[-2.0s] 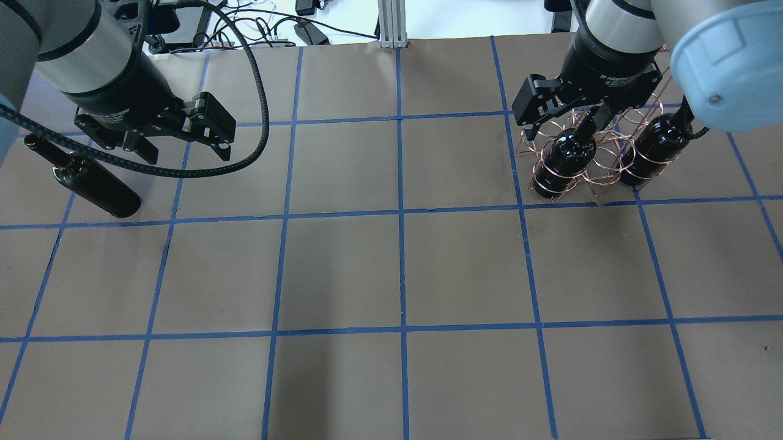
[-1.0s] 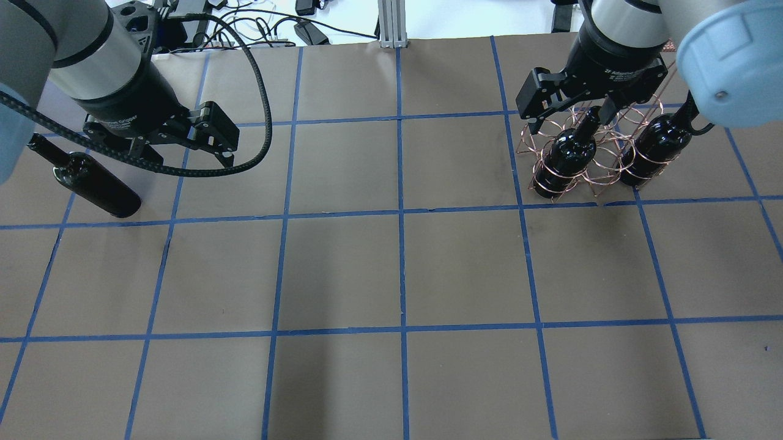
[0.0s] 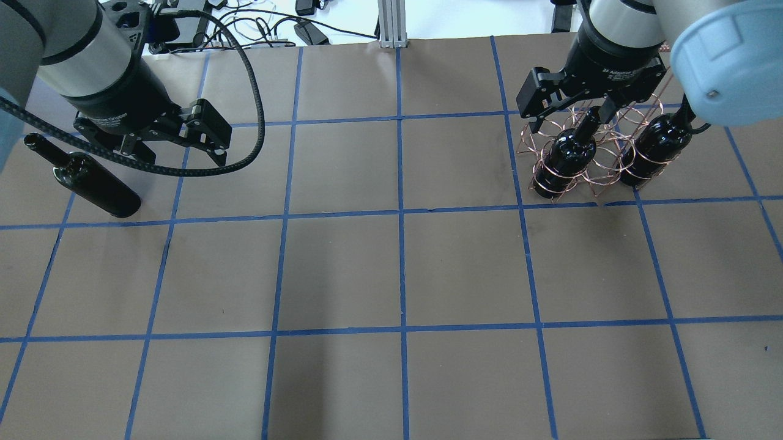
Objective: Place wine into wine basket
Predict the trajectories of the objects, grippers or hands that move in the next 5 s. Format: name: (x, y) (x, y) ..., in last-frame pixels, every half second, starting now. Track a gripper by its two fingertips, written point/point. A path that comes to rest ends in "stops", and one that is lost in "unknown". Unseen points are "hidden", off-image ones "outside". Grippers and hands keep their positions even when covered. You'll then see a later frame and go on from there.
dark wine bottle: (93, 182) (93, 182) (93, 182) (93, 182) (93, 182) (93, 182) (93, 182) (93, 182) (93, 182) (120, 178) (165, 172)
robot's left gripper: (156, 162)/(221, 160) (97, 148)/(159, 147) (18, 128)/(75, 133) outside/(38, 135) (6, 128)/(51, 133) (23, 137)/(63, 140) (31, 144)/(68, 146) (40, 150)/(69, 152) (47, 156)/(62, 157) (57, 142)/(73, 143) (111, 128)/(129, 129)

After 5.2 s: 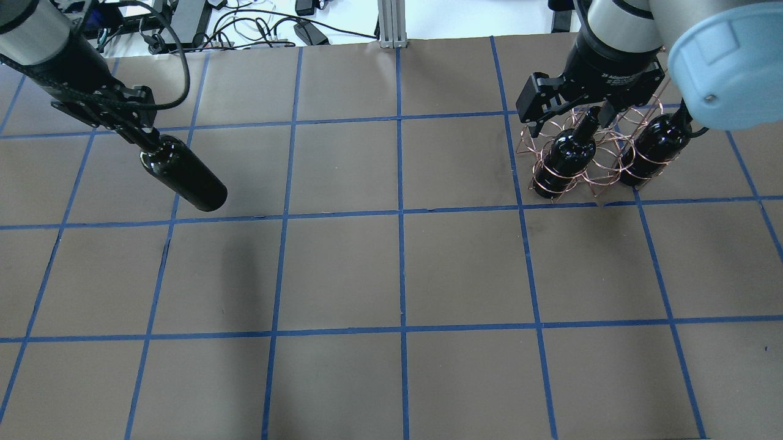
dark wine bottle: (180, 170) (250, 207) (287, 236) (305, 255) (316, 272) (323, 280) stops
robot's left gripper: (139, 140)/(157, 140) (215, 179)/(234, 179) (257, 210)/(276, 209) (282, 235)/(302, 234) (292, 250)/(312, 250) (299, 256)/(318, 256) (304, 257)/(325, 257) (270, 221)/(329, 220) (193, 163)/(254, 160) (117, 144)/(179, 140) (74, 152)/(135, 144)
robot's right gripper: (535, 131)/(601, 122) (535, 130)/(601, 122) (536, 130)/(601, 122) (535, 130)/(601, 122) (534, 131)/(599, 123) (535, 132)/(600, 124) (536, 133)/(601, 124) (536, 134)/(601, 125) (536, 135)/(601, 127) (532, 136)/(597, 128) (470, 151)/(536, 147)

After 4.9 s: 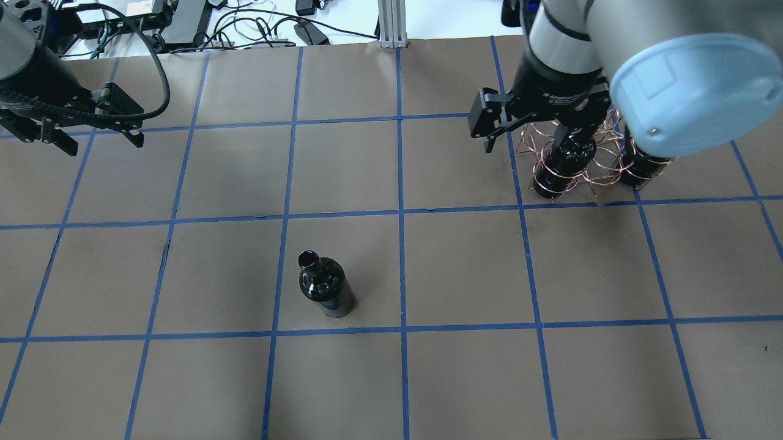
dark wine bottle: (324, 284) (324, 284) (324, 284) (324, 284) hidden hidden hidden hidden (350, 272) (407, 245) (519, 216)
robot's left gripper: (79, 150)/(140, 142) (75, 157)/(135, 149) (74, 159)/(134, 150) (70, 159)/(130, 151) (67, 161)/(127, 152) (70, 162)/(129, 153) (69, 164)/(129, 154) (69, 165)/(129, 156) (72, 165)/(131, 156) (80, 165)/(139, 156) (119, 158)/(180, 153)
robot's right gripper: (489, 146)/(555, 141) (419, 169)/(484, 169) (339, 192)/(402, 193) (293, 225)/(354, 227) (297, 256)/(355, 255) (295, 263)/(347, 263) (296, 266)/(339, 267) (303, 269)/(330, 269) (304, 262)/(325, 262) (373, 221)/(397, 223) (535, 182)/(563, 181)

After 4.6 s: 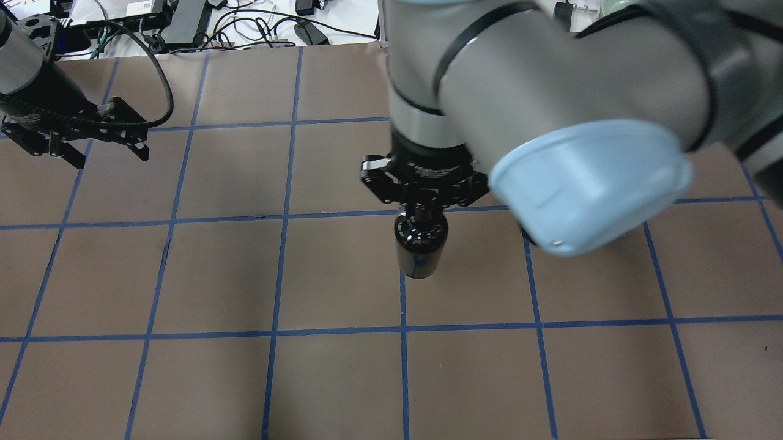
dark wine bottle: (420, 240) (547, 209) (662, 181) (704, 149) (689, 117) (666, 106) (654, 104) (645, 107) (638, 111) (636, 115) (633, 118)
robot's left gripper: (86, 163)/(145, 156) (130, 159)/(191, 154) (159, 172)/(221, 168) (157, 173)/(220, 170) (154, 171)/(217, 169) (156, 176)/(219, 174) (154, 179)/(217, 177) (158, 183)/(219, 183) (156, 186)/(218, 186) stops
robot's right gripper: (405, 212)/(430, 214) (569, 174)/(597, 173) (702, 142)/(730, 137) (756, 96)/(782, 90) (734, 67)/(758, 63) (702, 57)/(725, 52) (689, 56)/(712, 52) (674, 64)/(696, 61) (668, 67)/(689, 64) (664, 70)/(685, 67) (662, 72)/(682, 69)

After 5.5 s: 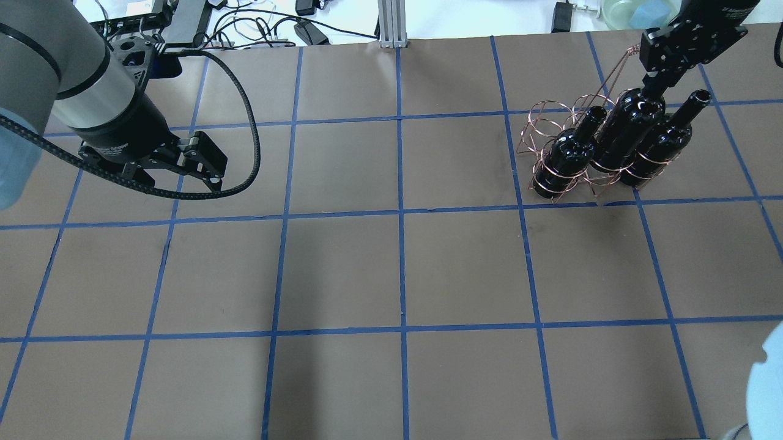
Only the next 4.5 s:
dark wine bottle: (628, 128) (621, 138) (616, 145) stops
robot's right gripper: (653, 82)/(673, 79) (644, 95)/(663, 93) (638, 103)/(656, 101) (634, 111)/(652, 109) (628, 88)/(678, 82) (567, 75)/(631, 69) (520, 93)/(586, 90) (537, 91)/(605, 89) (542, 93)/(611, 91) (542, 97)/(610, 95)

